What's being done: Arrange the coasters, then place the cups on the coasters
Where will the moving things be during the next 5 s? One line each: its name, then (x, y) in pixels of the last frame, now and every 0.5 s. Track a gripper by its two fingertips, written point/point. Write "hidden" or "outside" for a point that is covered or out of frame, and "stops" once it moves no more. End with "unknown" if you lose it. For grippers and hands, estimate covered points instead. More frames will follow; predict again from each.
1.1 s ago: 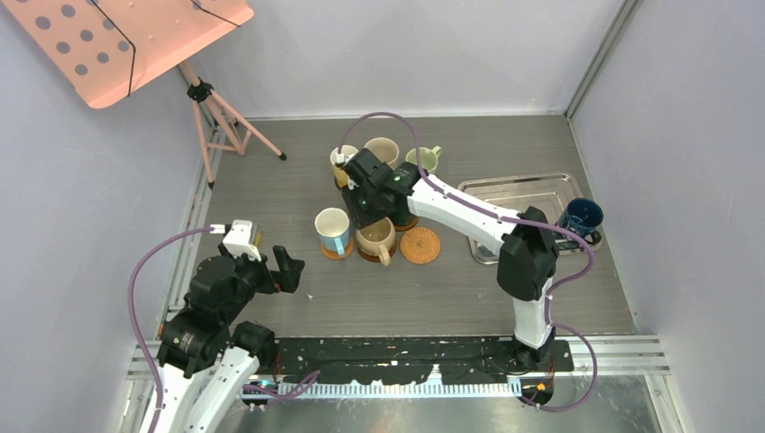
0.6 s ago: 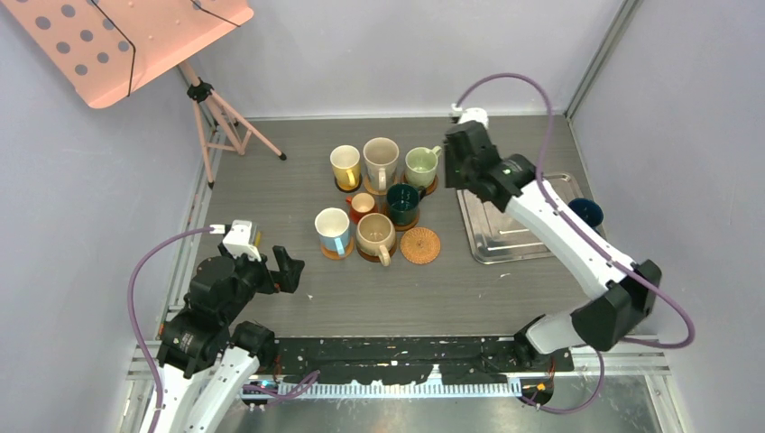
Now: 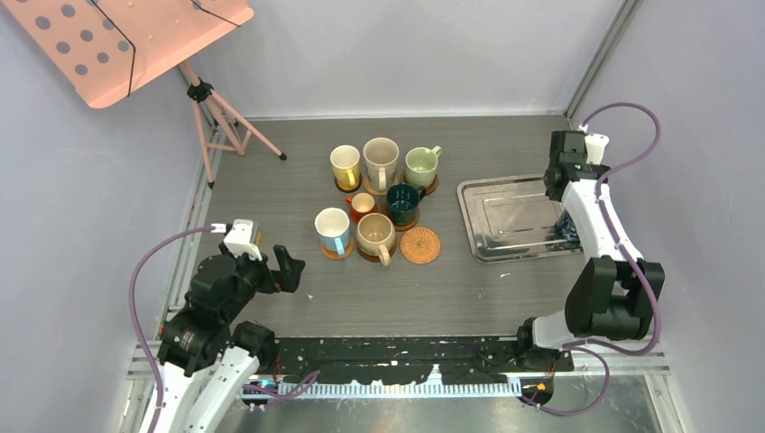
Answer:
dark blue mug: (580, 221) (577, 225) (576, 228) (569, 222) (524, 213) (455, 231) (424, 242) stops
robot's right gripper: (566, 197)/(591, 204) (561, 211)/(581, 219) (566, 213)/(568, 213) (562, 203)/(564, 204) (507, 191)/(509, 191) (441, 222)/(443, 222) (415, 239)/(416, 239) (412, 240)/(414, 239) (409, 241)/(410, 240) (406, 239)/(408, 238) (399, 238)/(411, 230)

